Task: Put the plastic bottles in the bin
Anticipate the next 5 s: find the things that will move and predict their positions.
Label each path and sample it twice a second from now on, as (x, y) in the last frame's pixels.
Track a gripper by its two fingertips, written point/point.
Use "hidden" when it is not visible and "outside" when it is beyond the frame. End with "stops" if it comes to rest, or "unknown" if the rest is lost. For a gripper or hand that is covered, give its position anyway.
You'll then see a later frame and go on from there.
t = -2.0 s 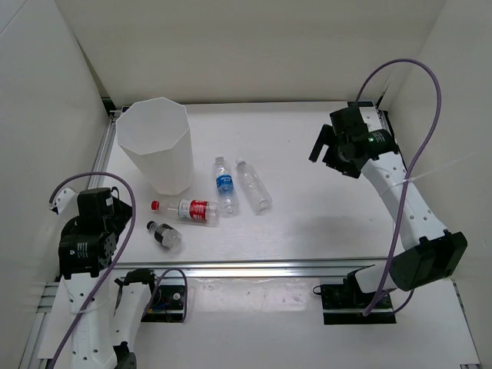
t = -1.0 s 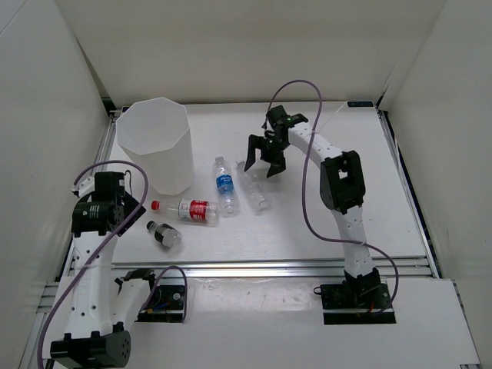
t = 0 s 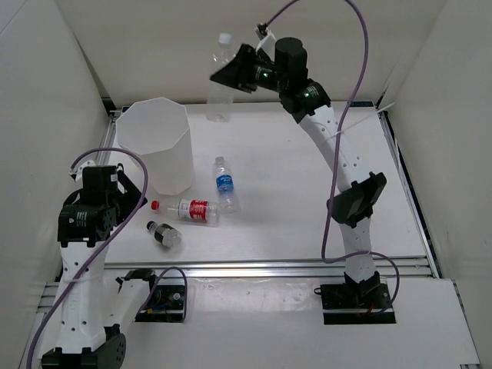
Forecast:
clear unlabeled bottle: (221, 78) (162, 103) (148, 159) hidden hidden hidden hidden hidden hidden hidden hidden
blue-label bottle: (225, 186) (225, 186) (225, 186) (226, 186) (229, 186) (226, 133) (183, 73) (174, 136) (170, 151) stops
robot's left gripper: (112, 220)/(139, 200) (127, 210)/(156, 197) (119, 203)/(147, 188) (110, 208)/(137, 190) (109, 209)/(136, 192) (110, 208)/(137, 190) (114, 202)/(142, 187) (119, 203)/(147, 187) (134, 219)/(151, 197) (154, 234)/(168, 211) (157, 245)/(169, 221)
robot's right gripper: (210, 79)/(219, 82) (150, 102)/(169, 98) (207, 94)/(232, 95) (216, 176)/(236, 178) (217, 175)/(229, 177) (215, 116)/(227, 119) (174, 57)/(184, 56) (164, 88)/(183, 86) (225, 94)/(248, 98) (238, 129)/(261, 131) (254, 121)/(276, 125)

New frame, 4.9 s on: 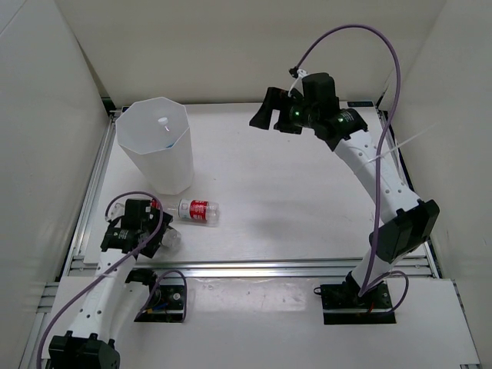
small black-label bottle: (165, 234) (161, 237) (155, 226) (123, 159) (151, 146) hidden hidden hidden hidden hidden hidden
robot's left gripper: (157, 244)/(169, 220) (156, 246)/(166, 225) (152, 235)/(160, 218) (119, 169)/(126, 149) (127, 119)/(140, 94) (132, 167)/(144, 144) (172, 216)/(178, 194) (177, 221)/(183, 198) (178, 219)/(184, 196) (179, 223)/(184, 203) (180, 224)/(183, 209)
robot's right gripper: (251, 122)/(273, 126) (261, 118)/(283, 123) (264, 116)/(285, 123) (262, 117)/(282, 123) (262, 112)/(282, 118) (273, 113)/(294, 121) (271, 114)/(291, 123) (274, 113)/(294, 122) (278, 116)/(298, 125) (282, 118)/(302, 127) (282, 118)/(302, 128)

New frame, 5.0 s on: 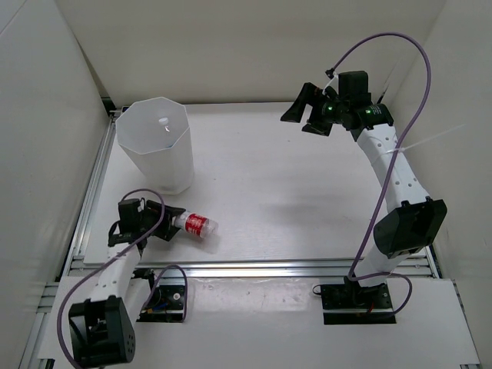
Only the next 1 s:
red-label bottle: (185, 221) (128, 151) (146, 142)
robot's left gripper: (180, 224)/(183, 209) (112, 146)/(124, 131) (101, 124)/(123, 104)

